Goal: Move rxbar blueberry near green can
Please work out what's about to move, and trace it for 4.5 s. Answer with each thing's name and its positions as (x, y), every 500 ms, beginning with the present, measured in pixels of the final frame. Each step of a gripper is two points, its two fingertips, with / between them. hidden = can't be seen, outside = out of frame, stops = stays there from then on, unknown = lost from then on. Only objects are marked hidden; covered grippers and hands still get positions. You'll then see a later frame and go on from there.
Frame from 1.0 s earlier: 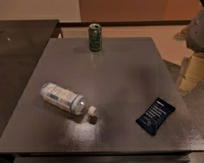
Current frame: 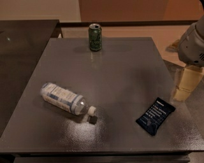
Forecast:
dark blue snack bar: (156, 116) (156, 116) (156, 116) (156, 116) (156, 116) (155, 116) (155, 116) (156, 114) (162, 121) (162, 121)
robot gripper: (166, 49)/(175, 103) (158, 63)/(174, 118) (149, 75)/(175, 130) (146, 82)/(175, 136) (145, 90)/(170, 135) (146, 99)/(163, 131) (149, 106)/(159, 124) (151, 103)/(157, 116) (153, 100)/(155, 103) (148, 90)/(150, 93)

